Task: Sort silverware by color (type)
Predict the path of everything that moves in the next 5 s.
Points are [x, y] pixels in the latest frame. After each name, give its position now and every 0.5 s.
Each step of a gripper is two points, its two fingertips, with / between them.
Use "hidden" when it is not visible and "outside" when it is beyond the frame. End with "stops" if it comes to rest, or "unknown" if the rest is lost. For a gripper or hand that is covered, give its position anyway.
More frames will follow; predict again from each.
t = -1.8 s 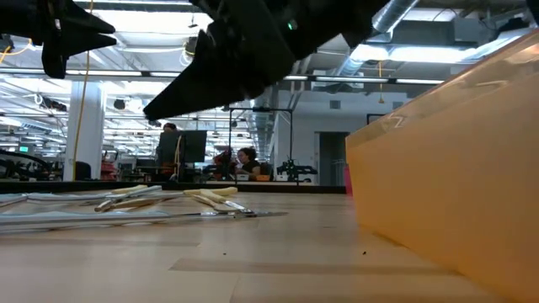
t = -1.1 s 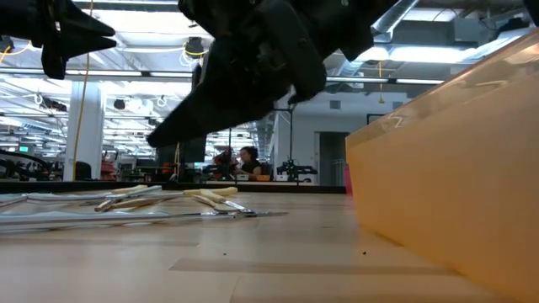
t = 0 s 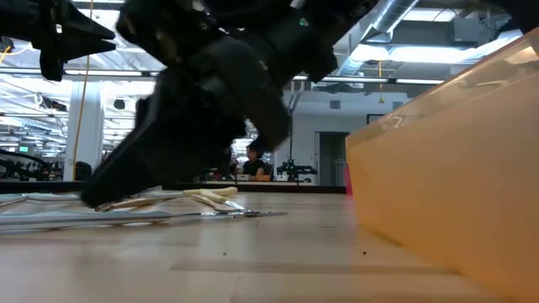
gray-handled knife: [139, 217] [143, 217] [143, 217] [143, 215] [154, 184] [197, 141] [262, 117] [330, 105] [380, 109] [392, 125] hidden
wood-handled utensil: [108, 205] [108, 205] [108, 205] [108, 205] [115, 203] stops
wood-handled utensil: [135, 203] [135, 203] [135, 203] [135, 203] [143, 203] stops
robot's left gripper: [115, 45]/[116, 37] [115, 46]/[116, 38] [115, 47]/[116, 39] [115, 47]/[116, 40] [115, 48]/[116, 40] [115, 48]/[116, 41] [115, 48]/[116, 41] [115, 50]/[116, 43] [115, 52]/[116, 44] [115, 54]/[116, 46] [113, 57]/[115, 50]
robot's right gripper: [78, 206]/[82, 196] [91, 215]/[93, 206] [129, 236]/[130, 229] [144, 237]/[144, 236] [154, 199]/[154, 199] [184, 136]/[184, 136] [272, 111]/[272, 112] [344, 87]/[344, 87] [379, 114]/[380, 114] [394, 134]/[395, 133] [407, 156]/[407, 156]

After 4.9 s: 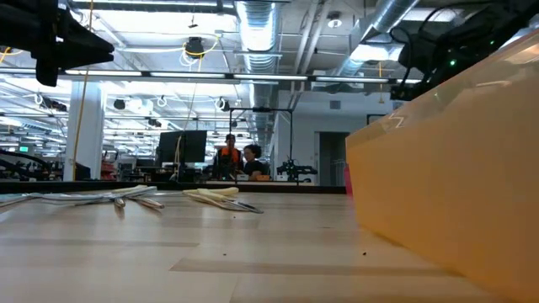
robot's left gripper: [114, 56]/[115, 49] [113, 58]/[115, 52] [113, 59]/[115, 53] [112, 60]/[114, 54] [113, 54]/[115, 47] [116, 6]/outside [103, 17]/[102, 15] [34, 100]/[34, 100] [32, 134]/[32, 134] outside outside
robot's right gripper: [405, 150]/[405, 150] [391, 164]/[392, 163] [395, 185]/[395, 184] [398, 188]/[399, 186] [389, 160]/[391, 158] [366, 85]/[368, 88] [360, 59]/[361, 66] [348, 78]/[349, 83] [346, 74]/[345, 80] stops

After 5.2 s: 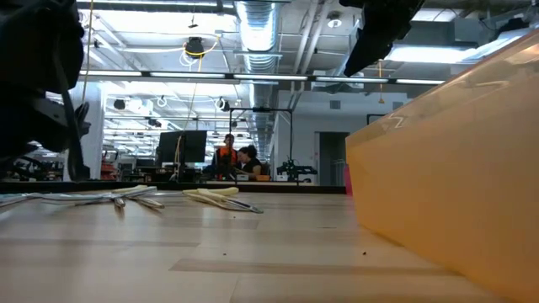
gray-handled knife: [42, 199] [99, 196] [140, 195] [140, 195] [140, 195] [140, 195] [128, 197] [156, 158] [182, 57] [200, 20] [214, 25]
wood-handled utensil: [119, 202] [136, 203] [171, 205] stops
wood-handled utensil: [147, 203] [148, 203] [178, 205] [178, 205] [178, 205] [178, 205] [184, 203] [190, 202] stops
gray-handled utensil: [118, 195] [147, 190] [185, 191] stops
cream-handled utensil: [10, 201] [82, 196] [114, 193] stops
robot's left gripper: outside [87, 203]/[87, 203] [192, 166]/[192, 166] [191, 125]/[190, 125] [152, 164]/[142, 166] [139, 204]/[126, 208] [134, 209]/[133, 210] [162, 160]/[162, 160] outside outside outside
robot's right gripper: [348, 71]/[347, 78] [344, 68]/[343, 75] [340, 65]/[339, 72] [341, 65]/[340, 73] [341, 64]/[340, 72] [341, 65]/[340, 72] [341, 64]/[340, 72] [338, 55]/[337, 65] outside/[279, 2] outside outside

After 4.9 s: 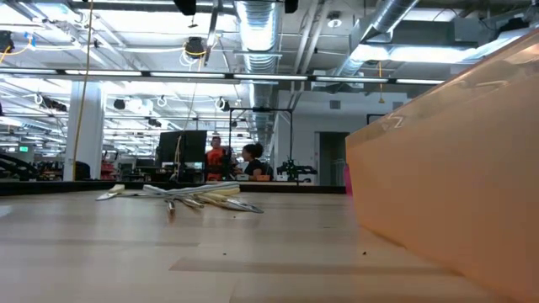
gray-handled knife: [212, 27] [219, 17] [224, 20] [228, 24] [235, 32] [259, 51] [310, 66] hidden hidden hidden hidden
robot's left gripper: outside outside outside outside outside [239, 6]/outside [236, 26]/[237, 14] [234, 34]/[235, 22] [230, 46]/[231, 36] [227, 52]/[229, 42] [226, 55]/[229, 47]
robot's right gripper: outside outside outside outside [231, 0]/[232, 2] [254, 52]/[256, 53] [315, 78]/[316, 77] [381, 115]/[382, 114] [399, 145]/[399, 145] [430, 172]/[430, 171] [419, 179]/[419, 179]

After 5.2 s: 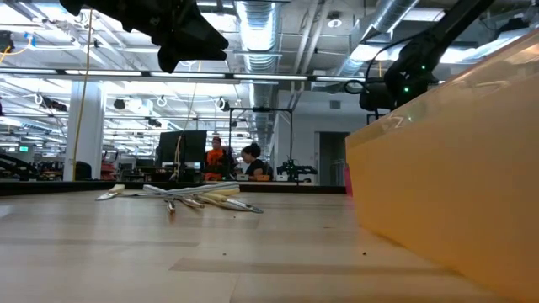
wood-handled utensil: [171, 205] [171, 205] [171, 205] [171, 205] [171, 205] [171, 205] [171, 205] [171, 205] [167, 203] [171, 187] [183, 162]
gray-handled utensil: [187, 192] [187, 192] [187, 192] [187, 192] [187, 192] [187, 192] [187, 192] [187, 192] [187, 192] [182, 193] [174, 194]
robot's left gripper: [226, 55]/[229, 47] [226, 55]/[229, 47] [226, 55]/[229, 47] [226, 56]/[229, 47] [220, 68]/[222, 61] [203, 94]/[202, 90] [196, 111]/[194, 109] [194, 168]/[184, 170] [180, 187]/[164, 192] [172, 228]/[158, 232] [175, 219]/[174, 219]
robot's right gripper: [413, 182]/[413, 181] [416, 186]/[416, 185] [411, 185]/[412, 184] [409, 187]/[411, 184] [396, 169]/[399, 167] [389, 102]/[392, 106] [398, 74]/[398, 82] [404, 80]/[401, 87] [399, 86]/[396, 93] [399, 85]/[396, 92] [393, 79]/[390, 87]

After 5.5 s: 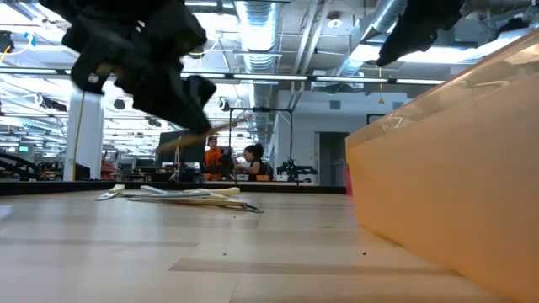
wood-handled utensil: [195, 137] [192, 73] [198, 21] [206, 8] [219, 8] [225, 10] stops
robot's left gripper: [209, 133]/[209, 132] [235, 19]/[235, 19] outside outside outside outside outside outside outside stops
robot's right gripper: [381, 58]/[379, 67] [373, 30]/[373, 40] [361, 35]/[363, 47] outside/[345, 4] outside outside outside outside outside outside outside

